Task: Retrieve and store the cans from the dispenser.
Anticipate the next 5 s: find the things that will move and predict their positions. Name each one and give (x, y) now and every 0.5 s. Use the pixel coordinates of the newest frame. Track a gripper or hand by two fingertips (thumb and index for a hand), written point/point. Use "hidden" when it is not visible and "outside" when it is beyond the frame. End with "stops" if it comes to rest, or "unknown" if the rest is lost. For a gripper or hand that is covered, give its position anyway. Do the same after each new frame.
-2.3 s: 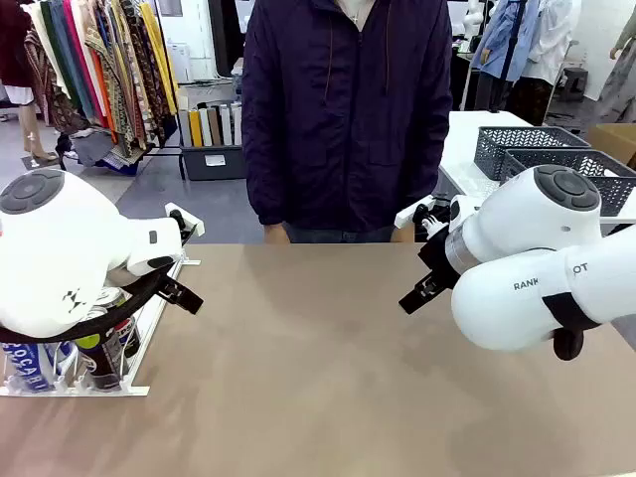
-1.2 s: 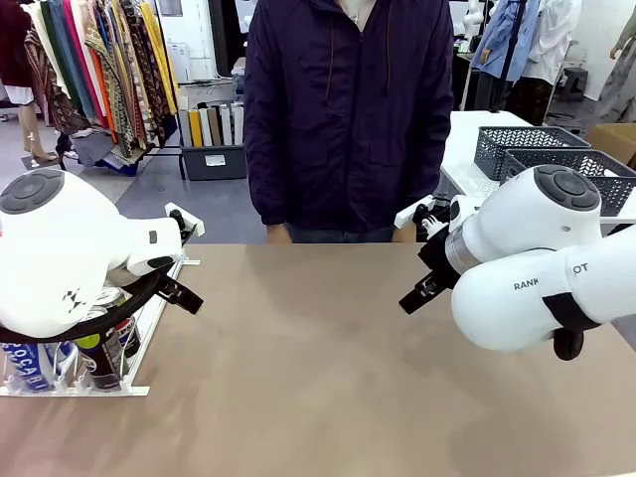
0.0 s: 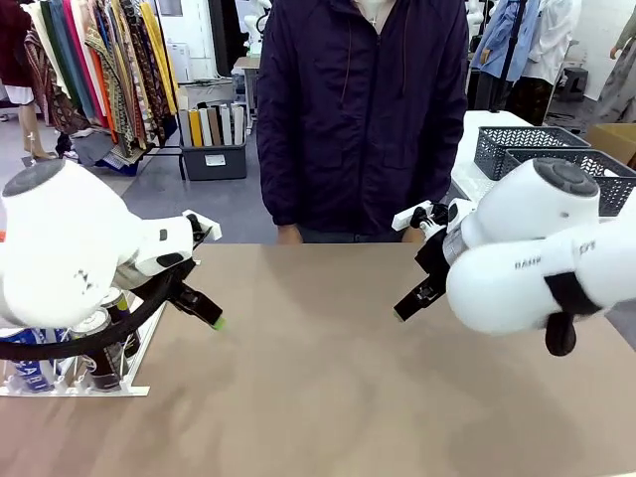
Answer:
gray plastic basket: (569, 182) (569, 182) (569, 182) (562, 179) (549, 211) (515, 261) (504, 297) (511, 308) stops
hand on the left: (301, 252)/(294, 266) (347, 251)/(341, 264) (464, 202)/(468, 220) (525, 166)/(542, 184) (489, 178)/(504, 198) (442, 205)/(442, 231) (432, 229)/(425, 258) (415, 224)/(410, 257) (280, 245)/(272, 258) (286, 253)/(279, 266) (268, 259)/(261, 272)
hand on the right: (401, 249)/(407, 262) (421, 242)/(428, 250) (475, 181)/(476, 193) (502, 141)/(503, 156) (506, 162)/(515, 167) (498, 200)/(517, 202) (503, 231)/(519, 233) (500, 218)/(509, 232) (412, 245)/(419, 258) (374, 244)/(382, 257) (394, 249)/(400, 262)
robot's left gripper: (222, 325)/(190, 307) (211, 247)/(189, 273) outside outside outside outside (62, 227)/(5, 250) (55, 272)/outside (73, 273)/(10, 280) (121, 308)/(64, 314) (123, 330)/(66, 337)
robot's right gripper: (434, 299)/(401, 319) (468, 291)/(452, 272) outside outside outside stops

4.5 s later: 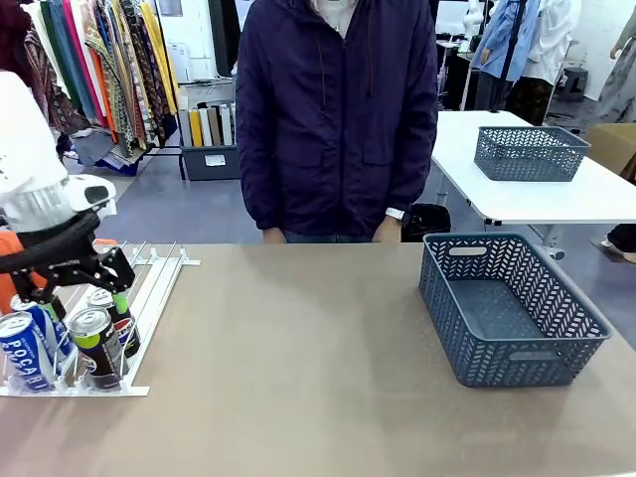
black Pepsi can: (97, 349) (97, 349) (97, 349) (96, 350) (91, 339) (59, 306) (27, 268) (80, 257) (221, 255) (287, 273) (303, 303)
black Pepsi can: (114, 322) (114, 322) (114, 322) (114, 322) (114, 323) (106, 336) (99, 349) stops
hand on the left: (286, 253)/(279, 266) (268, 259)/(261, 272) (269, 260)/(262, 273) (269, 257)/(262, 270) (269, 257)/(262, 270) (270, 257)/(263, 270) (277, 255)/(270, 268) (288, 253)/(281, 266) (299, 253)/(292, 266) outside outside
hand on the right: (374, 244)/(382, 257) (394, 249)/(400, 262) (391, 247)/(399, 260) (392, 243)/(400, 256) (390, 241)/(399, 254) (384, 240)/(391, 253) (388, 242)/(395, 256) (401, 245)/(408, 258) (411, 247)/(418, 260) (417, 248)/(424, 261) (419, 250)/(426, 263)
robot's left gripper: (121, 308)/(64, 314) (123, 330)/(66, 337) (123, 335)/(66, 342) (117, 339)/(76, 344) (115, 339)/(77, 344) (71, 297)/(25, 301) (17, 227)/outside (27, 235)/outside (222, 233)/(184, 234) (328, 295)/(298, 287) (326, 315)/(298, 305)

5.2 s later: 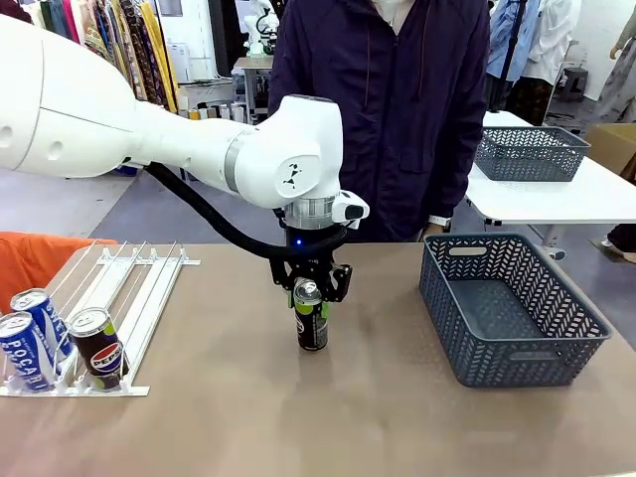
black Pepsi can: (310, 315) (312, 318) (312, 318) (312, 318) (341, 297) (459, 251) (496, 268) stops
hand on the left: outside outside (336, 228)/(332, 240) (334, 270)/(294, 298) (356, 272)/(337, 296) (464, 227)/(478, 247) (495, 241)/(508, 255) (434, 208)/(432, 221) (307, 244)/(299, 257) (268, 256)/(261, 269) (270, 256)/(263, 269)
hand on the right: (419, 250)/(426, 263) (419, 251)/(425, 264) (418, 251)/(425, 264) (418, 246)/(425, 259) (420, 242)/(427, 255) (420, 241)/(427, 254) (417, 243)/(424, 256) (412, 244)/(419, 257) (395, 247)/(402, 260) (385, 246)/(393, 259) (385, 247)/(393, 260)
robot's left gripper: (325, 316)/(296, 306) (331, 307)/(292, 294) (318, 232)/(264, 223) (83, 169)/(55, 203) outside outside outside outside (21, 289)/outside (77, 313)/(15, 316) (82, 313)/(22, 316)

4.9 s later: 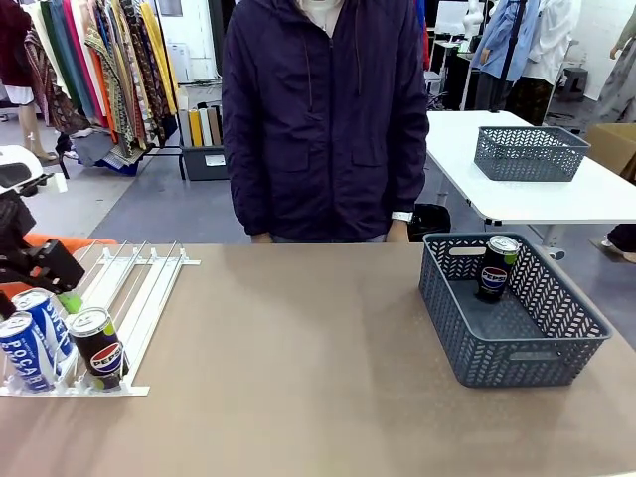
black Pepsi can: (99, 349) (99, 349) (99, 349) (99, 349) (100, 348) (77, 322) (44, 292) (16, 274) (29, 276) (194, 254) (301, 284)
hand on the left: (272, 256)/(265, 269) (264, 253)/(258, 266) (275, 253)/(268, 266) (292, 252)/(285, 265) (318, 248)/(310, 262) (314, 247)/(306, 260) (308, 247)/(300, 261) (302, 251)/(294, 265) (299, 255)/(291, 268) stops
hand on the right: (386, 247)/(394, 260) (385, 245)/(392, 258) (385, 245)/(392, 258) (402, 247)/(408, 260) (425, 248)/(431, 261) (420, 249)/(426, 262) (415, 249)/(421, 262) (409, 249)/(415, 262) stops
robot's left gripper: (75, 310)/(14, 313) (118, 326)/(66, 328) (125, 349)/(73, 351) (125, 347)/(77, 349) (119, 344)/(84, 345) (118, 337)/(82, 339) (58, 275)/(12, 283) (21, 256)/outside (31, 263)/outside (206, 234)/(169, 234) (329, 290)/(300, 279)

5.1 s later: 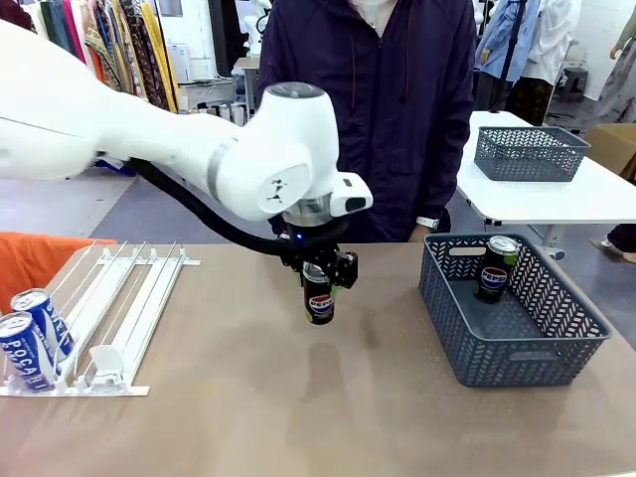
black Pepsi can: (318, 292) (320, 304) (319, 308) (319, 308) (321, 306) (333, 297) (476, 240) (470, 283) stops
hand on the left: (298, 256)/(291, 269) (298, 256)/(291, 269) (298, 255)/(291, 268) (305, 250)/(297, 263) (344, 241)/(328, 256) (347, 276)/(323, 296) (474, 206)/(491, 228) (480, 252)/(488, 272) (376, 211)/(373, 223) (295, 236)/(289, 249) (258, 260)/(251, 273)
hand on the right: (408, 249)/(414, 262) (407, 249)/(413, 262) (406, 249)/(412, 262) (406, 249)/(412, 262) (407, 247)/(413, 260) (411, 242)/(418, 255) (415, 241)/(422, 253) (415, 241)/(422, 253) (405, 245)/(412, 258) (389, 245)/(396, 258) (383, 243)/(391, 256)
robot's left gripper: (335, 296)/(308, 284) (336, 309)/(311, 296) (339, 308)/(306, 293) (344, 261)/(302, 246) (225, 175)/(179, 186) outside outside outside outside outside outside

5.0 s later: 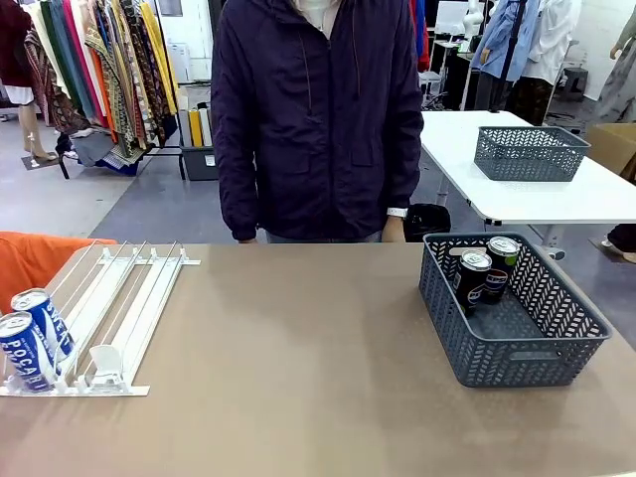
gray plastic basket: (511, 308) (511, 308) (511, 308) (511, 308) (518, 290) (549, 229) (569, 188) (571, 181) stops
black Pepsi can: (496, 268) (496, 268) (496, 268) (496, 268) (500, 255) (527, 208) (543, 176) (545, 171) stops
black Pepsi can: (470, 283) (470, 283) (470, 283) (470, 283) (478, 270) (526, 220) (558, 186) (562, 180) stops
blue Pocari Sweat can: (27, 352) (27, 352) (27, 352) (27, 352) (27, 352) (27, 352) (25, 352) (23, 352) (18, 345) (12, 335) hidden
blue Pocari Sweat can: (43, 325) (43, 325) (43, 325) (43, 325) (43, 325) (43, 325) (44, 325) (45, 325) (44, 328) (38, 341) (29, 354)
hand on the left: (258, 260)/(251, 273) (276, 256)/(269, 269) (360, 216)/(360, 225) (438, 229)/(429, 261) (440, 228)/(447, 259) (507, 198)/(518, 215) (551, 177)/(567, 185) (531, 181)/(546, 190) (426, 215)/(426, 228) (302, 249)/(294, 263) (266, 252)/(259, 266)
hand on the right: (383, 243)/(391, 256) (387, 241)/(396, 254) (409, 231)/(406, 241) (518, 222)/(540, 244) (502, 222)/(525, 226) (506, 180)/(520, 181) (510, 153)/(518, 154) (504, 160)/(511, 159) (462, 201)/(471, 202) (403, 239)/(410, 252) (375, 238)/(382, 253)
robot's left gripper: outside outside outside (26, 315)/outside (43, 330)/outside (53, 338)/(1, 340) (46, 345)/outside (40, 348)/(8, 349) (39, 347)/(7, 348) outside outside

